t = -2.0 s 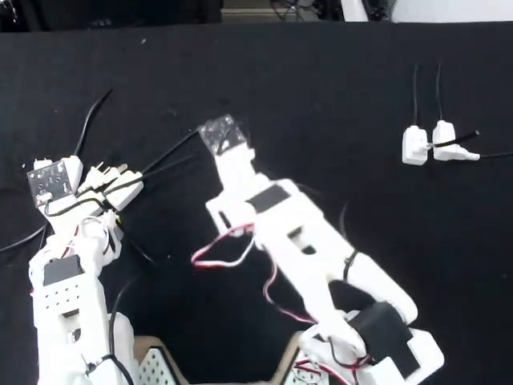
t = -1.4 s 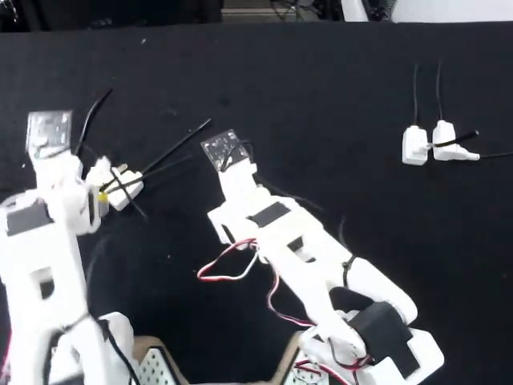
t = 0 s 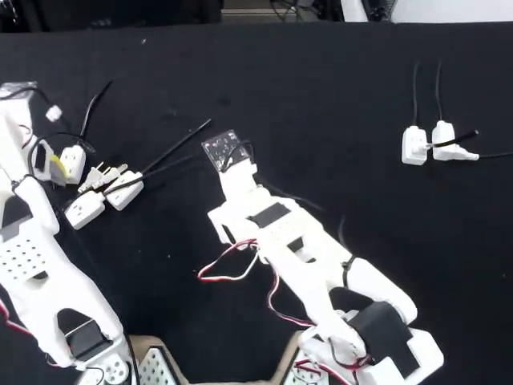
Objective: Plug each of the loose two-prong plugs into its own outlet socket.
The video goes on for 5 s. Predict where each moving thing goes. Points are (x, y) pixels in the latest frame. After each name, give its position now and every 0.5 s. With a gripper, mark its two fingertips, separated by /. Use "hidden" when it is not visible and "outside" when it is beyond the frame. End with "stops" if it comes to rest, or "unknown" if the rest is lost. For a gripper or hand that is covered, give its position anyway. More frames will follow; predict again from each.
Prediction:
white two-prong plug with black cord: hidden hidden hidden hidden hidden (212, 207) hidden (214, 204) hidden hidden (269, 168)
left gripper: (54, 160)/(38, 171) (25, 166)/(14, 171) (84, 181)/(73, 184) (166, 199)/(153, 199) (195, 205)/(173, 204) (153, 201)/(122, 201) (121, 211)/(95, 212) (118, 216)/(92, 217) stops
right gripper: (224, 223)/(241, 209) (224, 224)/(242, 210) (247, 216)/(267, 206) (276, 206)/(299, 201) (290, 201)/(314, 198) (263, 208)/(287, 201) (211, 221)/(232, 210) (208, 213)/(226, 206) (208, 210)/(222, 204) (207, 210)/(218, 205) (254, 181)/(263, 174)

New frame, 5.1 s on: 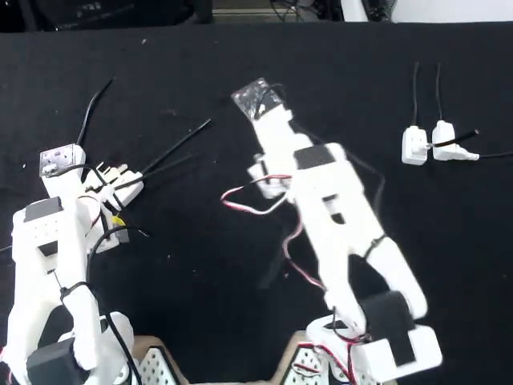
white two-prong plug with black cord: (269, 168) (284, 205) (279, 207) (275, 208) (275, 205) stops
white outlet socket with black cord: (71, 164) (71, 164) (71, 164) (71, 164) hidden (66, 162) (69, 164) (69, 164) (61, 160) (49, 153) (49, 154)
left gripper: (118, 218)/(93, 219) (118, 218)/(93, 219) (116, 213)/(91, 215) (114, 209)/(90, 210) (103, 182)/(76, 187) (56, 161)/(28, 170) (56, 145)/(29, 155) (79, 145)/(57, 152) (73, 140)/(56, 145) (57, 126)/(42, 132) (55, 122)/(40, 129)
right gripper: (265, 174)/(274, 166) (283, 211)/(289, 201) (281, 215)/(287, 204) (279, 218)/(286, 206) (275, 217)/(287, 203) stops

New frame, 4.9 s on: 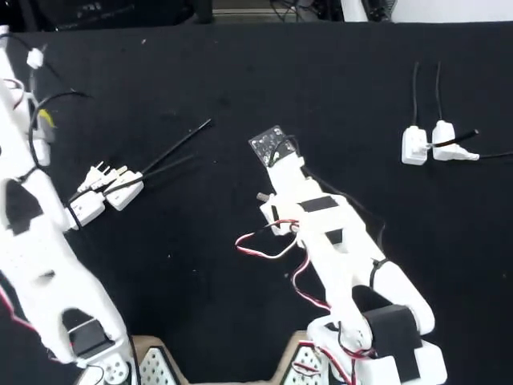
white two-prong plug with black cord: (275, 203) (278, 200) (281, 198) stops
white outlet socket with black cord: (38, 147) (92, 182) (145, 217) (185, 239) (205, 239) (217, 240) (218, 242) (200, 248) (199, 249) (217, 245) (238, 234)
left gripper: (45, 115)/(30, 122) (96, 152)/(80, 156) (147, 189)/(130, 190) (184, 217)/(165, 216) (198, 233)/(178, 230) (209, 231)/(186, 229) (214, 201)/(188, 203) (190, 187)/(162, 204) (186, 203)/(158, 219) (207, 231)/(181, 232) (229, 238)/(205, 234)
right gripper: (273, 216)/(287, 201) (283, 214)/(297, 201) (292, 211)/(308, 200) (297, 210)/(314, 200) stops

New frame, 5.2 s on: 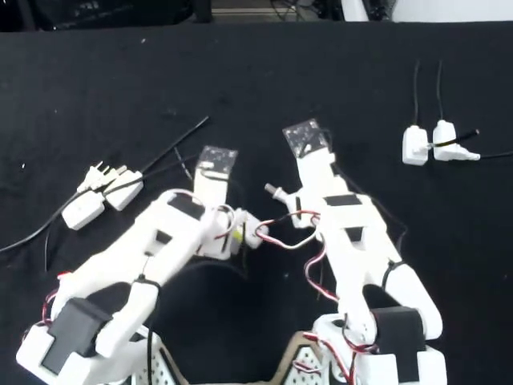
white outlet socket with black cord: (247, 228) (247, 228) (228, 231) (216, 248) (216, 253) (217, 255) (216, 255) (213, 253) (214, 249) (216, 241) (219, 237)
white outlet socket with straight black cord: (124, 190) hidden hidden (124, 186) (123, 182) (121, 176) (113, 165) (106, 160) stops
white outlet socket with black cord: (84, 209) (84, 209) hidden hidden hidden hidden hidden (51, 186) stops
white two-prong plug with black cord: (93, 178) (93, 178) hidden hidden hidden hidden (75, 158) (64, 155) stops
white two-prong plug with black cord: (110, 177) hidden hidden hidden hidden hidden (88, 154) (80, 151) stops
left gripper: (238, 235)/(215, 233) (203, 172)/(172, 186) (168, 171)/(142, 206) (147, 190)/(121, 227) (133, 186)/(109, 215) (120, 176)/(98, 195) (93, 162)/(74, 177) (70, 170)/(49, 184) (82, 192)/(60, 205) (98, 207)/(76, 219) (100, 209)/(77, 221)
right gripper: (297, 210)/(314, 200) (297, 210)/(314, 200) (297, 210)/(314, 200) (297, 210)/(314, 200) (275, 229)/(289, 216) (246, 253)/(259, 237) (227, 268)/(238, 249) (227, 267)/(238, 249) (223, 262)/(235, 245) (230, 242)/(244, 224) (258, 212)/(272, 195)

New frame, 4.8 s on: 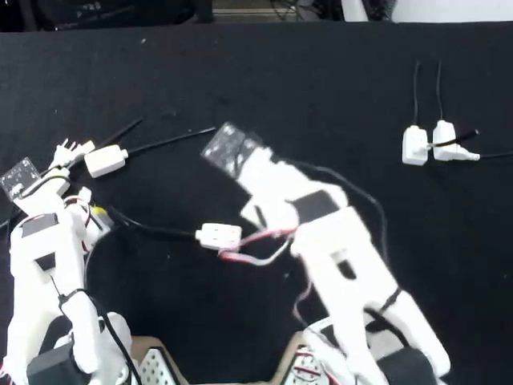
left gripper: (99, 209)/(77, 221) (100, 209)/(78, 221) (105, 207)/(81, 221) (106, 201)/(82, 214) (122, 188)/(93, 203) (147, 186)/(112, 204) (154, 194)/(115, 212) (154, 193)/(115, 211) (155, 194)/(116, 211) (143, 193)/(107, 214) (142, 203)/(111, 214)
right gripper: (247, 216)/(261, 198) (274, 205)/(288, 189) (277, 200)/(285, 191) (250, 206)/(258, 196) (201, 227)/(209, 218) (182, 249)/(189, 239) (175, 259)/(181, 249) (182, 264)/(189, 253) (185, 265)/(191, 255) (191, 255)/(198, 245) (212, 250)/(219, 240)

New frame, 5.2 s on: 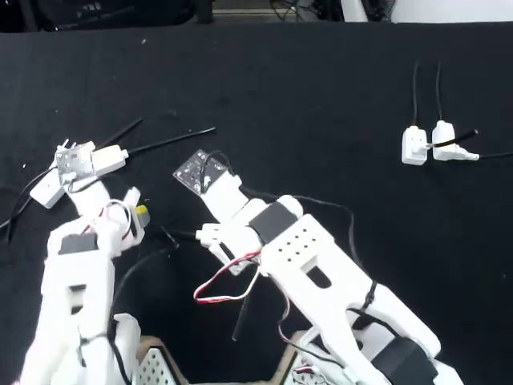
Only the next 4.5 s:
white outlet socket with black cord: (219, 237) (220, 228) stops
left gripper: (143, 207)/(114, 213) (145, 207)/(118, 214) (146, 209)/(120, 216) (146, 213)/(120, 218) (147, 218)/(120, 223) (147, 224)/(121, 229) stops
right gripper: (220, 249)/(228, 239) (229, 238)/(238, 229) (234, 230)/(243, 221) (233, 224)/(242, 215) (232, 220)/(241, 212) stops

